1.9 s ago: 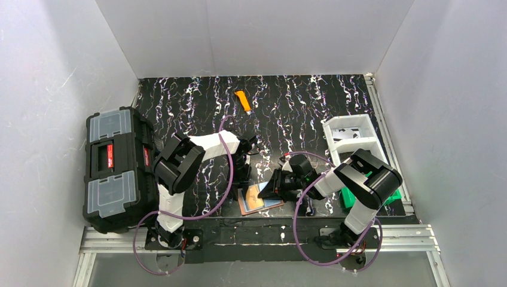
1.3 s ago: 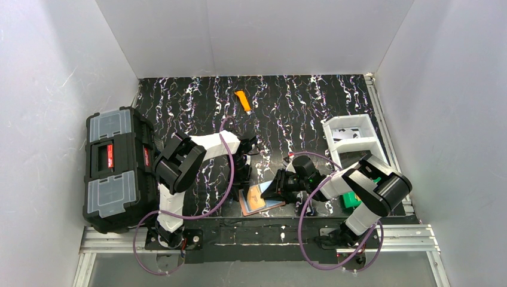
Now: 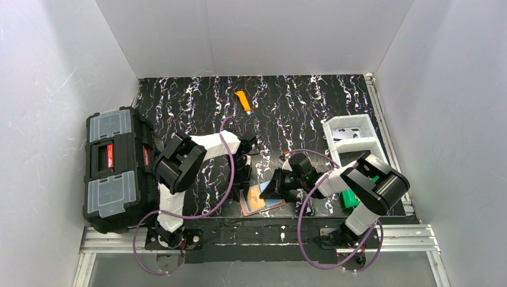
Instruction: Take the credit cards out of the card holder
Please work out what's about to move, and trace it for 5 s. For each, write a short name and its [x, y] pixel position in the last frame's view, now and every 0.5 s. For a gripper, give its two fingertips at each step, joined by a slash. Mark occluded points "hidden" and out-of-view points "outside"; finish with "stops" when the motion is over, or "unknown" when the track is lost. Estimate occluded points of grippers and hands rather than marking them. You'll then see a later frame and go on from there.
orange credit card: [256, 198] [257, 199] [257, 199] [256, 200] [256, 200] [258, 199] [262, 197] [266, 195] [270, 193] [272, 189] [271, 182]
robot's left gripper: [241, 200]/[246, 200] [242, 202]/[242, 202] [242, 202]/[242, 202] [242, 202]/[242, 202] [242, 202]/[242, 202] [242, 202]/[242, 202] [242, 202]/[242, 202] [242, 202]/[242, 202] [242, 201]/[242, 201] [240, 184]/[246, 184] [246, 175]/[260, 172]
robot's right gripper: [260, 196]/[260, 196] [264, 197]/[264, 198] [263, 196]/[265, 197] [261, 196]/[263, 198] [260, 196]/[261, 197] [260, 196]/[260, 196] [267, 194]/[267, 194] [275, 192]/[275, 192] [278, 191]/[278, 191] [278, 187]/[278, 187] [277, 183]/[277, 183]

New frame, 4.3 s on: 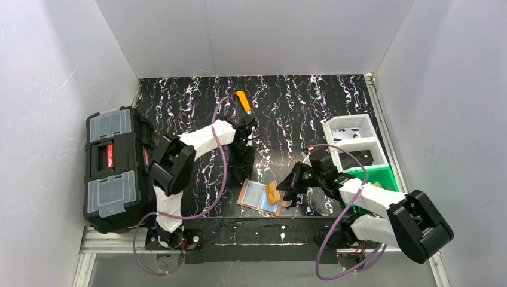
orange credit card: [273, 192] [271, 185] [270, 179] [269, 172] [268, 166] [272, 162] [275, 159] [309, 167] [358, 192] [366, 193] [367, 193]
robot's left gripper: [241, 179]/[250, 180] [247, 177]/[261, 173] [258, 169]/[268, 160] [265, 162]/[269, 158] [269, 156]/[269, 156] [273, 150]/[273, 150] [261, 159]/[274, 146] [248, 166]/[266, 161] [252, 168]/[270, 165] stops
robot's right gripper: [277, 187]/[277, 187] [277, 181]/[277, 181] [277, 167]/[277, 167] [274, 162]/[274, 162] [271, 156]/[274, 166] [271, 156]/[271, 160] [277, 161]/[277, 161] [316, 176]/[316, 176] [354, 185]/[354, 185] [365, 185]/[365, 185] [360, 174]/[368, 190]

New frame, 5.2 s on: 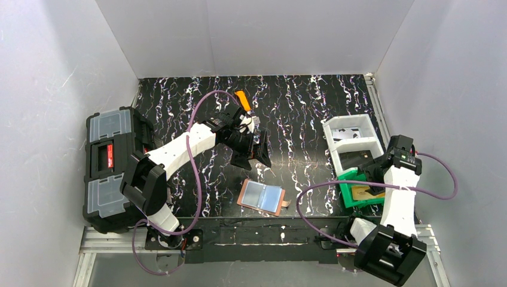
robot's left gripper: [253, 169]/[270, 166] [252, 170]/[270, 167] [242, 174]/[262, 172] [222, 177]/[243, 172] [216, 172]/[236, 165] [216, 171]/[236, 165] [216, 172]/[236, 165] [218, 178]/[238, 171] [236, 186]/[244, 184] [243, 190]/[245, 189] [241, 188]/[242, 188]
robot's right gripper: [360, 174]/[368, 190] [354, 166]/[365, 188] [341, 160]/[356, 180] [292, 167]/[313, 179] [257, 175]/[280, 181] [251, 184]/[266, 186] [248, 192]/[260, 193] [255, 192]/[258, 192] [258, 192]/[258, 192] [258, 188]/[258, 188] [255, 182]/[266, 183]

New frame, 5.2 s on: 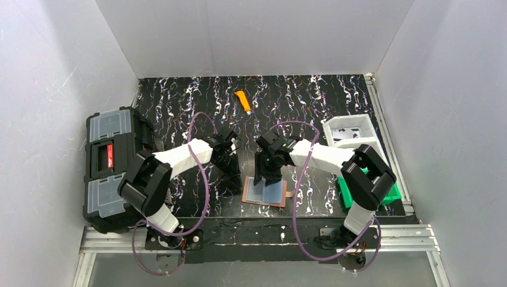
robot's left gripper: [241, 187]/[242, 186] [237, 184]/[238, 183] [238, 184]/[239, 184] [242, 189]/[244, 189] [245, 189]/[249, 188] [247, 189]/[251, 189] [249, 191]/[249, 191] [256, 191]/[257, 191] [267, 195]/[269, 195] [276, 187]/[277, 186] [266, 182]/[268, 182]
robot's right gripper: [254, 183]/[265, 184] [250, 188]/[266, 191] [251, 190]/[258, 191] [256, 192]/[256, 192] [256, 193]/[256, 193] [256, 192]/[256, 192] [255, 189]/[259, 190] [263, 180]/[270, 181] [281, 190]/[288, 192] [282, 187]/[289, 189] [277, 187]/[283, 189]

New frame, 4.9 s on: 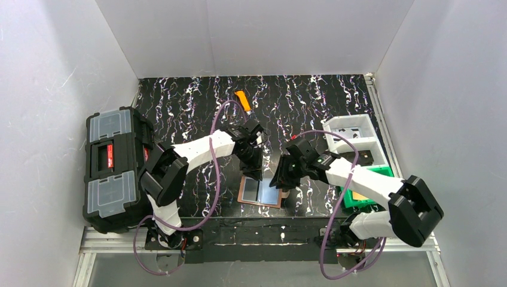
black credit card: [250, 189] [250, 189] [250, 189] [252, 189] [255, 189] [256, 189] [257, 189] [257, 189] [260, 189] [265, 189] [271, 187]
robot's left gripper: [259, 179]/[261, 179] [244, 183]/[246, 183] [245, 188]/[246, 188] [246, 189]/[247, 188] [249, 189]/[249, 189] [250, 189]/[250, 189] [250, 189]/[250, 189] [250, 189]/[250, 189] [250, 190]/[250, 190] [249, 189]/[249, 189] [245, 186]/[245, 186]
robot's right gripper: [269, 184]/[275, 186] [255, 183]/[259, 184] [256, 188]/[260, 190] [251, 186]/[256, 188] [258, 186]/[263, 189] [260, 189]/[260, 189] [262, 188]/[263, 189] [262, 187]/[265, 189] [263, 188]/[263, 188] [271, 187]/[271, 187] [276, 183]/[276, 183]

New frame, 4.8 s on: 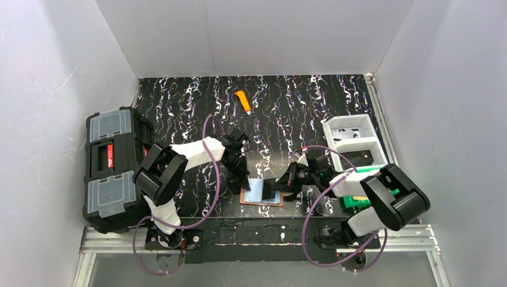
black credit card: [269, 189] [275, 183] [295, 175] [320, 165] hidden hidden hidden hidden hidden hidden [358, 158]
robot's left gripper: [248, 189]/[248, 189] [245, 182]/[245, 182] [243, 169]/[262, 168] [247, 169]/[266, 169] [246, 172]/[266, 172] [246, 172]/[265, 173] [245, 172]/[265, 172] [243, 172]/[263, 172] [227, 165]/[249, 164] [217, 173]/[239, 171] [215, 175]/[236, 172]
robot's right gripper: [272, 187]/[272, 187] [278, 181]/[278, 181] [295, 176]/[295, 176] [332, 160]/[332, 160] [361, 153]/[361, 153] [359, 148]/[359, 149] [354, 141]/[359, 156] [340, 137]/[351, 156] [293, 148]/[311, 161] [256, 180]/[274, 184] [248, 185]/[262, 187]

